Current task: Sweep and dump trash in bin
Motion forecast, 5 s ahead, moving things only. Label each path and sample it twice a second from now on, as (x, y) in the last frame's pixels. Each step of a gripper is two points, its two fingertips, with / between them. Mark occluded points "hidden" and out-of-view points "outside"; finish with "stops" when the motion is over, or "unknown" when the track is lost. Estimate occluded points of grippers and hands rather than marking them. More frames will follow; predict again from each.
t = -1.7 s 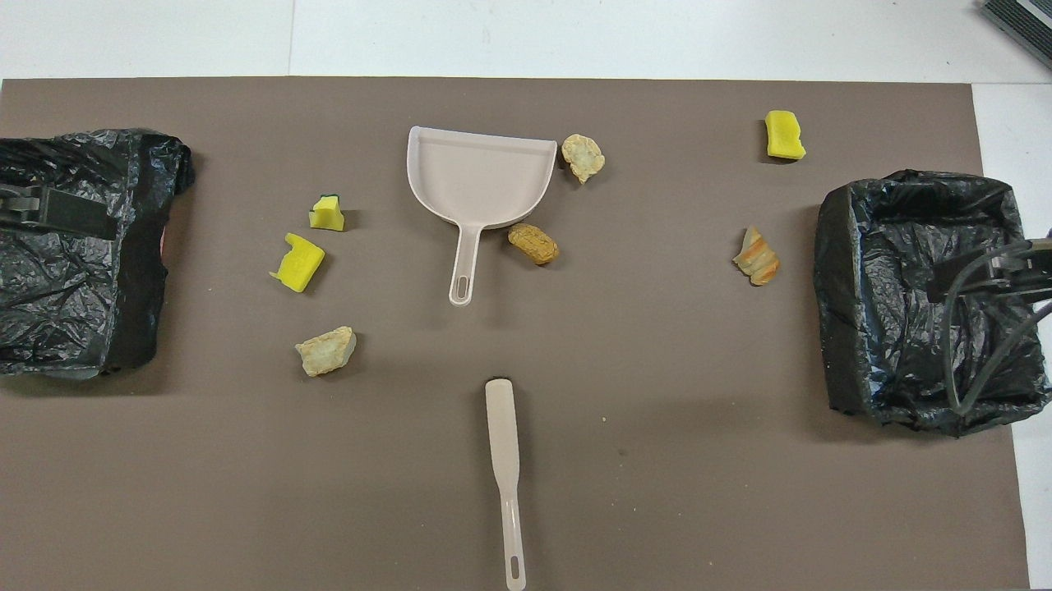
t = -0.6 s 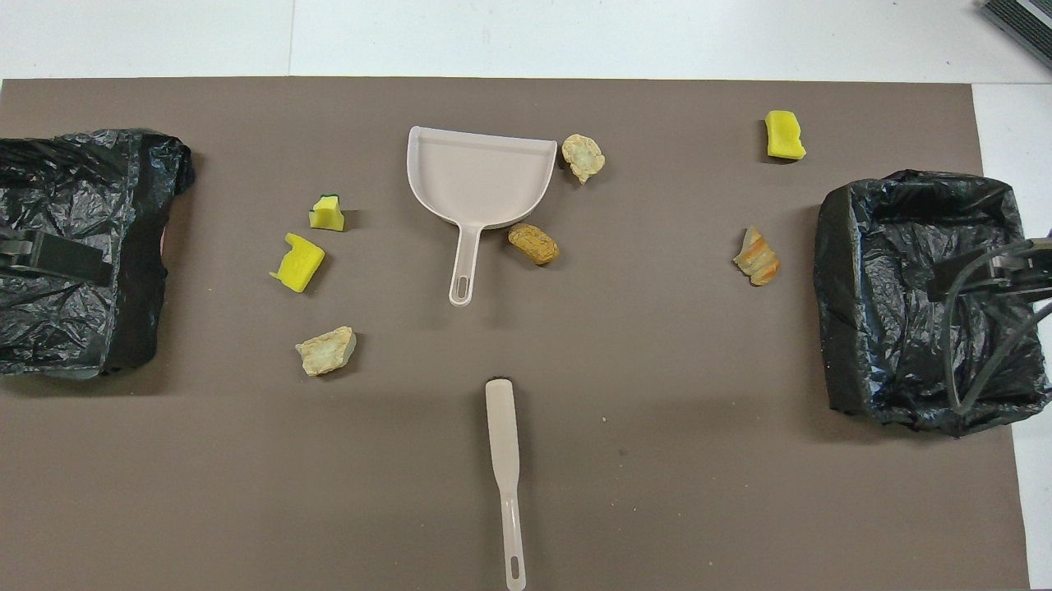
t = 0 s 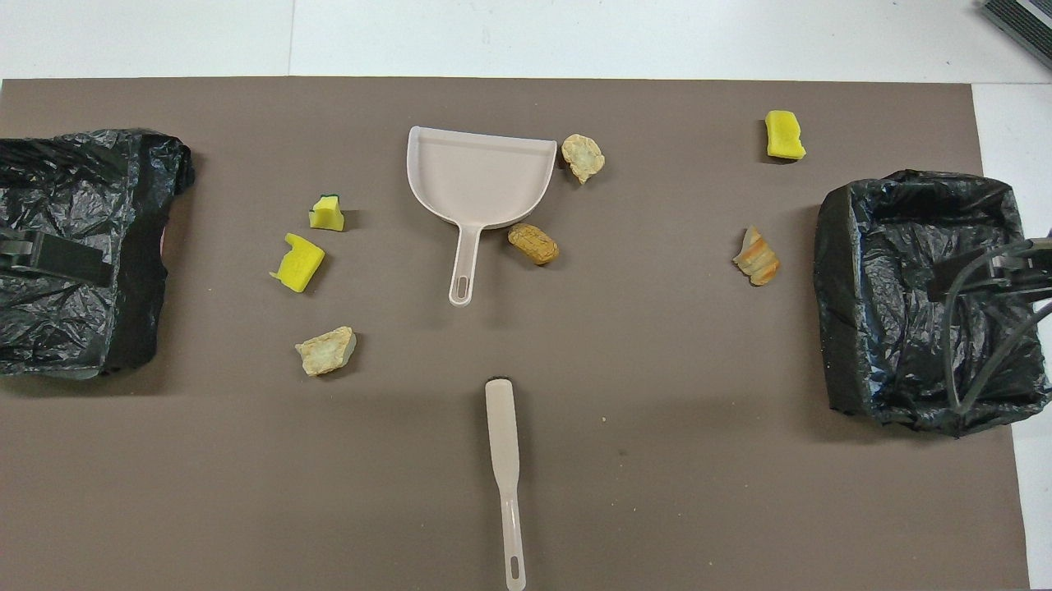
beige dustpan: (480, 195) (480, 195) (480, 195) (480, 195) (480, 195) (480, 195) (480, 195) (479, 197) (488, 198) (510, 190) (526, 191)
pale bread piece: (582, 158) (582, 158) (582, 158) (582, 158) (582, 158) (582, 158) hidden (582, 158) (647, 193) (696, 219) hidden
robot's left gripper: (98, 274)/(1, 267) (98, 274)/(1, 268) (131, 294)/(37, 285) (284, 358)/(198, 352) (363, 423)/(282, 417) (429, 474)/(354, 468) (492, 511)/(424, 509) (529, 517)/(464, 517) (537, 525)/(474, 526) (533, 529)/(481, 530) (517, 529)/(497, 530)
robot's right gripper: (1027, 290)/(937, 289) (1027, 293)/(936, 292) (973, 290)/(884, 291) (811, 247)/(731, 241) (695, 231)/(627, 216) (582, 234)/(522, 212) (514, 255)/(457, 234) (500, 268)/(449, 253) (490, 258)/(469, 254) (520, 228)/(497, 226) (582, 243)/(559, 250)

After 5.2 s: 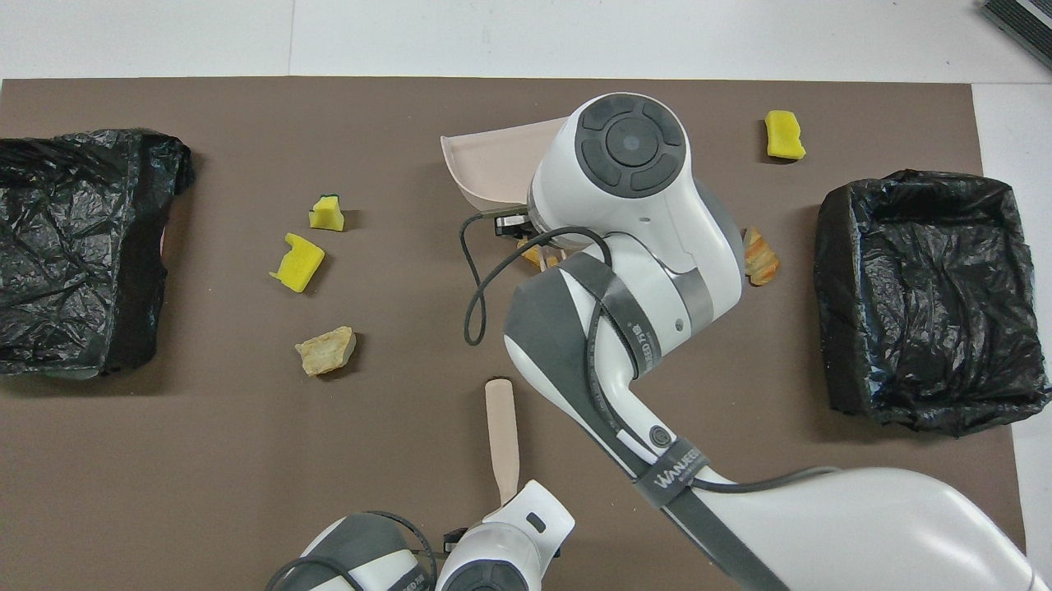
beige dustpan: (531, 195) (554, 244) (572, 246) (565, 271) (517, 339) (520, 342) (512, 344) stops
beige hand brush: (506, 479) (495, 476) (448, 444) (385, 407) (230, 318) (267, 345) (341, 373) (396, 392) (411, 391) (364, 354) (299, 312)
large yellow sponge piece: (298, 263) (298, 263) (298, 263) (298, 263) (301, 262) (315, 260) (378, 274) (422, 287) (447, 297) (454, 316) (445, 327)
bread chunk with striped crust: (325, 350) (325, 350) (325, 350) (325, 350) (326, 350) (327, 351) (382, 366) (436, 375) (462, 372) (474, 375) (475, 378)
robot's left gripper: (515, 529)/(497, 528) (484, 513)/(466, 511) (379, 454)/(359, 451) (255, 384)/(236, 381) (217, 372)/(198, 371) (252, 398)/(234, 397) (347, 417)/(329, 416) (416, 447)/(399, 444) (407, 434)/(388, 431) (337, 396)/(318, 393) (218, 330)/(201, 323)
robot's right gripper: (612, 254)/(593, 268) (638, 246)/(629, 267) (665, 249)/(664, 271) (584, 301)/(582, 324) (591, 328)/(589, 350) (592, 330)/(590, 352) (580, 341)/(577, 363) stops

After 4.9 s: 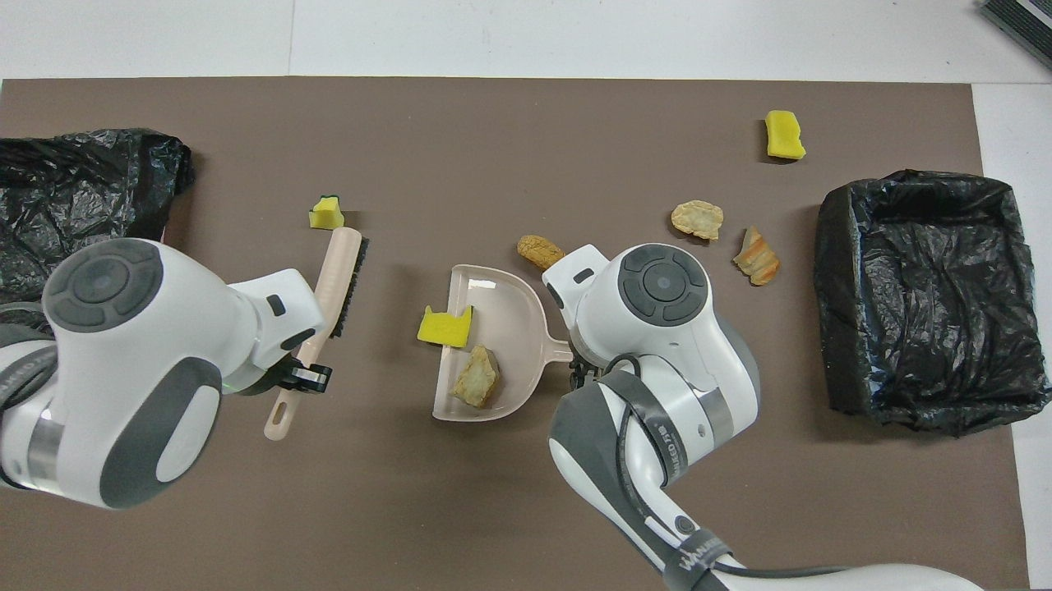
beige dustpan: (506, 345) (506, 345) (506, 345) (506, 345) (505, 345) (506, 342) (503, 334) (502, 329) (500, 327) (508, 305) (519, 280)
beige hand brush: (321, 327) (230, 266) (262, 247) (314, 275) (376, 326) (416, 353) (445, 381) (443, 388) (420, 407) (404, 410) (391, 409)
small yellow sponge piece: (327, 213) (327, 213) (331, 213) (370, 245) (428, 293) (457, 310) (489, 304) (492, 305) (480, 305) (491, 271) (509, 235)
large yellow sponge piece: (445, 327) (445, 327) (445, 327) (447, 331) (448, 337) (463, 343) (491, 342) (492, 343) (483, 335) (489, 310) (500, 283)
bread chunk with striped crust: (475, 378) (475, 378) (475, 378) (475, 377) (474, 376) (480, 380) (493, 379) (492, 375) (487, 370) (495, 349) (508, 326)
robot's left gripper: (241, 344)/(223, 338) (188, 280)/(172, 272) (222, 273)/(207, 264) (282, 314)/(269, 305) (352, 373)/(339, 364) (409, 402)/(393, 397) (446, 427)/(428, 425) (422, 461)/(403, 458) (421, 461)/(401, 460) (413, 452)/(393, 456) (437, 471)/(418, 475)
robot's right gripper: (581, 342)/(578, 363) (581, 342)/(578, 363) (581, 342)/(578, 363) (581, 342)/(578, 364) (582, 343)/(578, 364) (581, 343)/(577, 363) (578, 339)/(573, 360) (574, 335)/(569, 355) (573, 335)/(568, 355) (586, 307)/(580, 328) (658, 279)/(655, 301)

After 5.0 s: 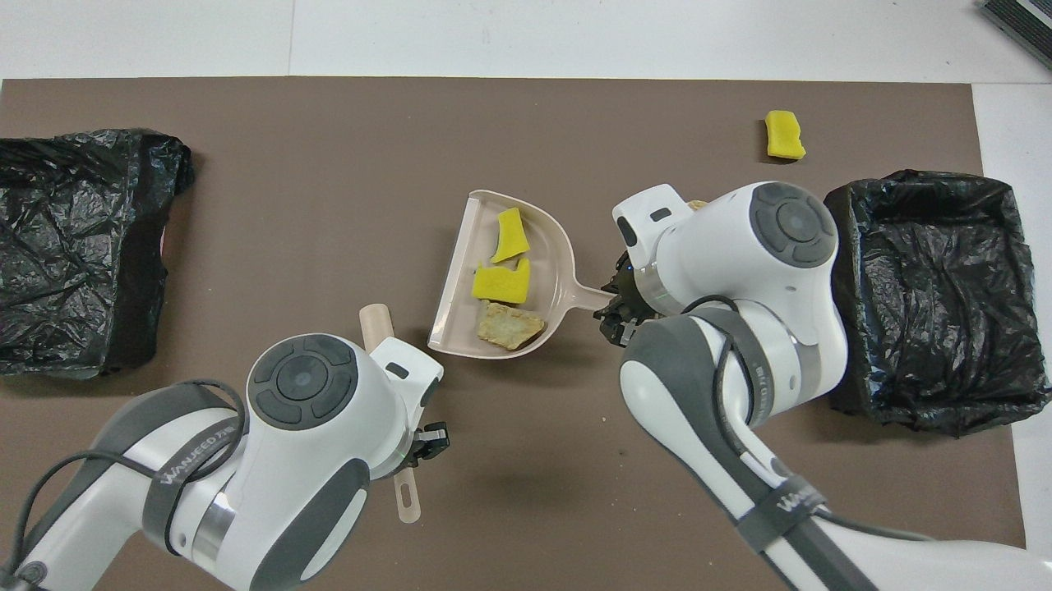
beige dustpan: (521, 279) (597, 277) (759, 284) (855, 295) (1006, 315) (1043, 296) (1048, 293) (1031, 287) (931, 277) (856, 266) (671, 245)
beige hand brush: (391, 409) (444, 447) (502, 510) (505, 514) (514, 512) stops
small yellow sponge piece: (511, 235) (582, 233) (728, 233) (820, 244) (979, 264) (988, 248) (990, 245) (991, 240) (979, 244) stops
large yellow sponge piece: (501, 282) (579, 281) (738, 282) (833, 295) (991, 314) (988, 299) (969, 306) (973, 331) (980, 329) hidden (983, 328)
bread chunk with striped crust: (510, 325) (593, 325) (751, 327) (847, 339) (1000, 359) (943, 348) (912, 345) (896, 340) (896, 340) (896, 340) hidden
robot's left gripper: (440, 474)/(421, 478) (505, 530)/(486, 532) (520, 563)/(502, 565) (525, 567)/(502, 569) (538, 531)/(474, 535) (481, 406)/(415, 404) (356, 304)/(279, 297) (179, 266)/(85, 261) (90, 253)/outside (83, 275)/outside (82, 279)/outside
robot's right gripper: (663, 279)/(660, 301) (749, 276)/(750, 298) (882, 264)/(886, 288) outside outside outside outside outside outside (919, 299)/(899, 318) (713, 307)/(689, 315)

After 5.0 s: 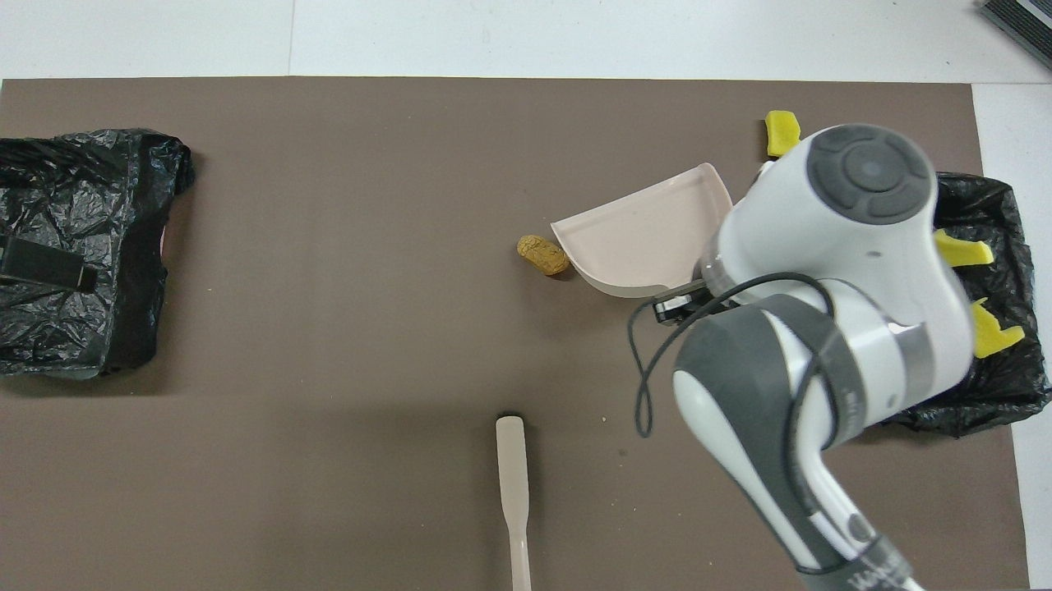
beige dustpan: (654, 243) (559, 277) (497, 323) (483, 335) (481, 329) (494, 291) (501, 271) stops
golden-brown nugget: (542, 254) hidden (542, 254) (542, 253) (542, 242) (538, 197) (536, 170) stops
robot's left gripper: (82, 279)/outside (82, 280)/outside (82, 280)/outside (82, 280)/outside (82, 280)/outside (82, 280)/outside (82, 280)/outside (82, 280)/outside (104, 282)/(6, 271) (230, 295)/(140, 276) (392, 319)/(313, 308)
robot's right gripper: (701, 308)/(677, 315) (576, 342)/(552, 344) (515, 386)/(490, 386) (487, 399)/(463, 398) (508, 349)/(486, 347) (518, 332)/(484, 330) (543, 334)/(479, 332) (550, 405)/(482, 408) (542, 494)/(474, 498) (543, 553)/(479, 554) (533, 561)/(493, 560)

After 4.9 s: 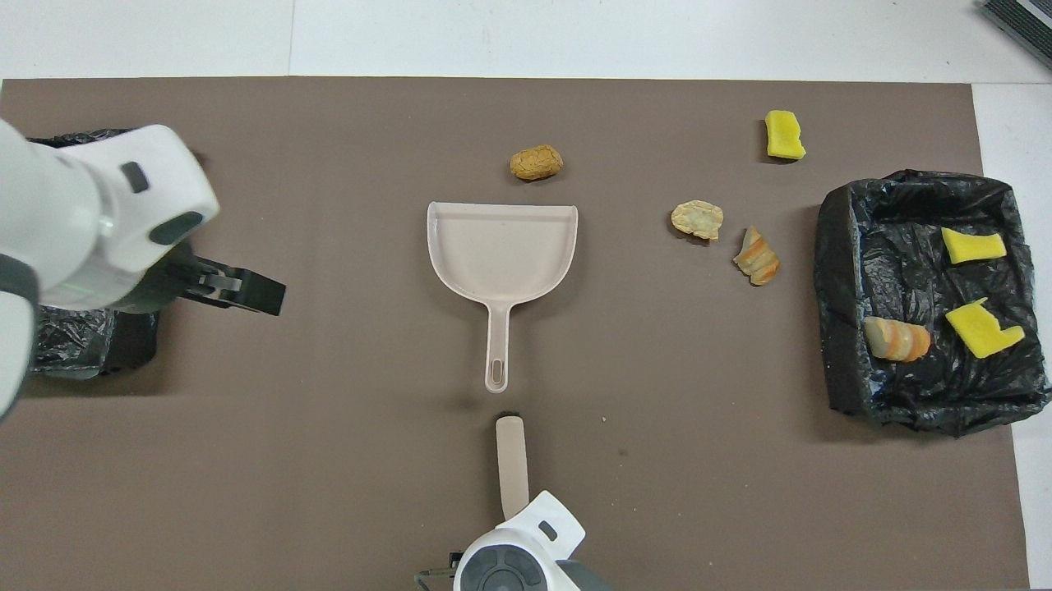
beige dustpan: (501, 271) (501, 271) (501, 271) (501, 271) (501, 271) (501, 268) (497, 261) (482, 254) (462, 249) (451, 244) (421, 214)
beige hand brush: (515, 512) (511, 514) (544, 492) (603, 462) (680, 387) (761, 252) (791, 198) (800, 182) (749, 207) (682, 236) (737, 247)
pale bread piece: (697, 220) (697, 220) (697, 220) (697, 220) (697, 220) (697, 220) (697, 220) (697, 220) (696, 219) (640, 233) (629, 238)
rectangular yellow sponge piece: (784, 135) (784, 135) (784, 135) (784, 135) (784, 135) (784, 135) (784, 135) (783, 136) (750, 152) (690, 175) (651, 197)
robot's left gripper: (364, 313)/(284, 301) (479, 351)/(408, 344) (529, 357)/(465, 352) (525, 351)/(463, 348) (523, 348)/(469, 346) (508, 344)/(479, 342) (492, 334)/(472, 330) (436, 325)/(419, 313) (387, 305)/(375, 289) (362, 280)/(355, 262) (329, 241)/(323, 222)
robot's right gripper: (541, 559)/(488, 558) (521, 562)/(504, 561) (548, 541)/(530, 539) (654, 488)/(634, 487) (732, 379)/(712, 379) (781, 277)/(763, 278) (812, 226)/(794, 228) (821, 217)/(804, 219) (753, 247)/(737, 249) (683, 281)/(668, 284) (757, 284)/(739, 285)

